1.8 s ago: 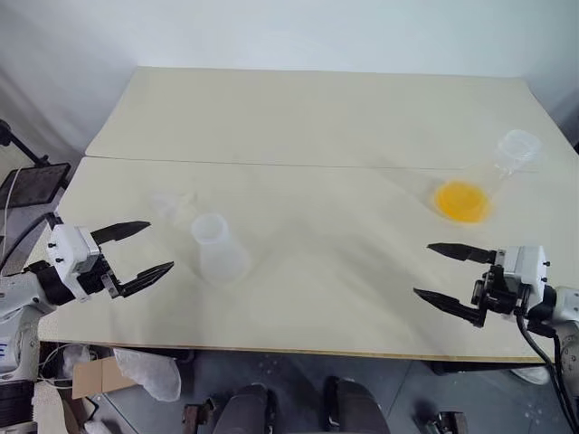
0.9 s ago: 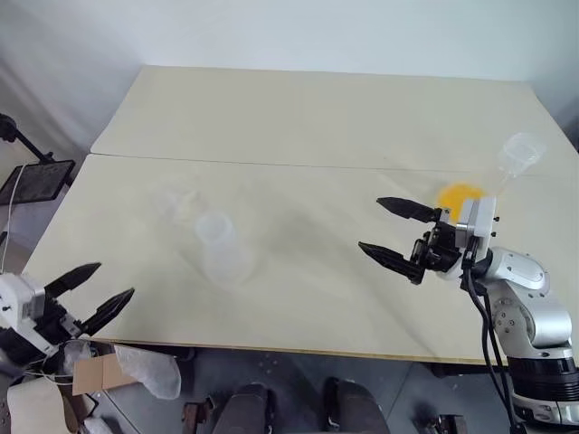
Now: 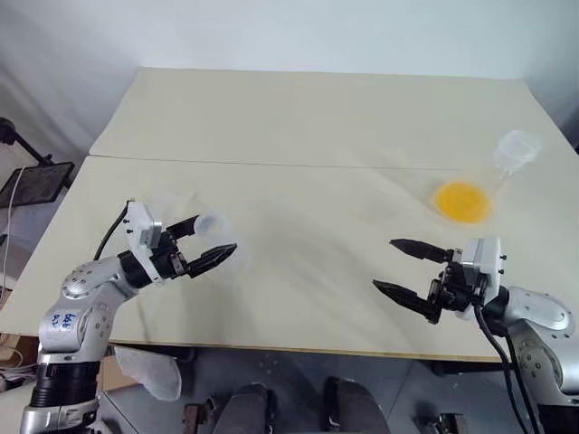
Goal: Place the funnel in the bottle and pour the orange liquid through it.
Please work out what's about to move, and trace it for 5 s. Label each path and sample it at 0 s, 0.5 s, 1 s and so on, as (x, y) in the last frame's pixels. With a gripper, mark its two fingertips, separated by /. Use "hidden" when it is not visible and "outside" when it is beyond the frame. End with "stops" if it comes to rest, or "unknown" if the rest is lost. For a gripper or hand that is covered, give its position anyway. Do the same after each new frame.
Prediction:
frosted plastic conical flask: (221, 250) (271, 232) (320, 225) (359, 220) (350, 221) stops
clear plastic funnel: (175, 206) (175, 206) (175, 206) (175, 206) (175, 206) (175, 206) (175, 206) (175, 206) (212, 171) (303, 118) (352, 168)
left gripper: (207, 215)/(238, 244) (260, 201)/(283, 230) (315, 192)/(333, 228) (356, 184)/(367, 223) (274, 223)/(287, 259) (118, 261)/(156, 276) (141, 210)/(178, 219) (173, 202)/(195, 207) (217, 171)/(229, 175) (295, 128)/(299, 134) (344, 172)/(345, 177)
right gripper: (389, 241)/(372, 281) (409, 253)/(385, 288) (438, 262)/(404, 293) (459, 266)/(417, 294) (436, 236)/(404, 269) (372, 212)/(354, 257) (368, 217)/(350, 259) (374, 222)/(353, 262) (392, 223)/(366, 261) (430, 227)/(396, 259) (447, 243)/(406, 271)

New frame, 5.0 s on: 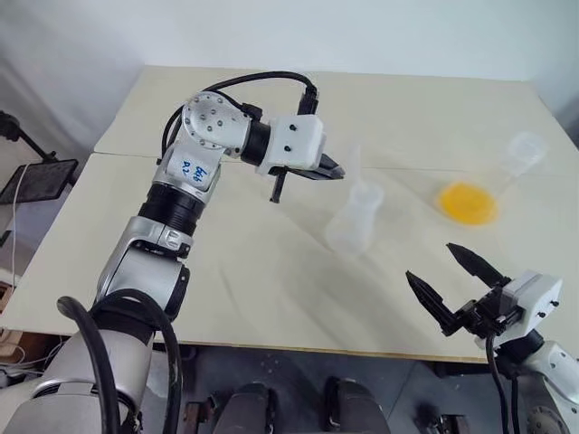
clear plastic funnel: (352, 168) (367, 182) (371, 188) (369, 188) (363, 188) stops
large clear juice bottle: (483, 179) (483, 179) (483, 179) (483, 179) (483, 179) (483, 179) (481, 178) (478, 177) (464, 175) (449, 178) (445, 181)
left gripper: (344, 172)/(345, 177) (369, 172)/(361, 195) (325, 157)/(324, 196) (244, 181)/(256, 218) (215, 200)/(233, 234) (223, 202)/(242, 237) (226, 203)/(246, 239) stops
right gripper: (447, 243)/(406, 271) (451, 243)/(408, 269) (507, 250)/(453, 267) (565, 277)/(523, 283) (570, 247)/(530, 249) (548, 187)/(499, 187) (533, 160)/(485, 157) (522, 156)/(482, 149) (503, 160)/(468, 148) (489, 160)/(453, 154) (485, 156)/(447, 152)

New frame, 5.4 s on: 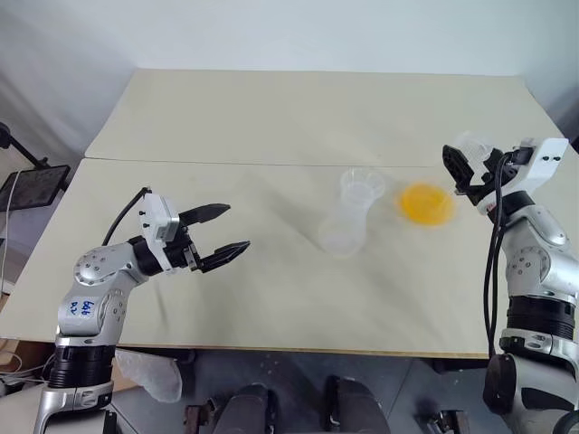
large clear juice bottle: (445, 181) (441, 175) (433, 159) (437, 146) (442, 139) (441, 134) (444, 127) (447, 121) (449, 119) stops
left gripper: (231, 206)/(251, 241) (230, 205)/(250, 241) (240, 202)/(260, 240) (262, 202)/(280, 243) (279, 204)/(295, 246) (281, 203)/(298, 244) (282, 202)/(300, 243) (283, 200)/(301, 241) stops
right gripper: (486, 152)/(445, 146) (478, 153)/(442, 144) (448, 128)/(409, 144) (420, 118)/(391, 155) (405, 126)/(388, 166) (396, 133)/(384, 168) (393, 133)/(384, 168) (394, 131)/(387, 167) stops

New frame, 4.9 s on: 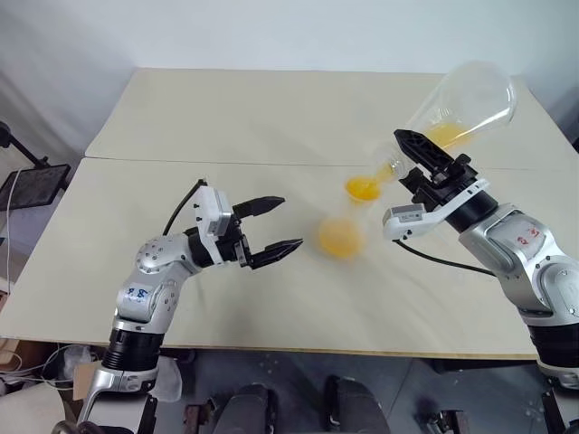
large clear juice bottle: (451, 117) (451, 115) (452, 113) (453, 111) (450, 112) (447, 111) (451, 113) (467, 140) (490, 188) (488, 194) (487, 194)
left gripper: (285, 199)/(303, 240) (287, 199)/(305, 240) (287, 198)/(305, 239) (288, 197)/(306, 238) (288, 197)/(307, 237) (290, 195)/(310, 235) (291, 193)/(311, 234) (291, 192)/(311, 234) (291, 191)/(310, 233) (286, 197)/(304, 239) (254, 212)/(271, 251)
right gripper: (394, 131)/(390, 166) (394, 130)/(390, 166) (394, 129)/(391, 165) (394, 128)/(392, 164) (390, 130)/(389, 165) (388, 131)/(387, 165) (397, 124)/(390, 159) (450, 132)/(429, 152) (533, 164)/(499, 158) (565, 162)/(517, 156) (558, 166)/(509, 184)

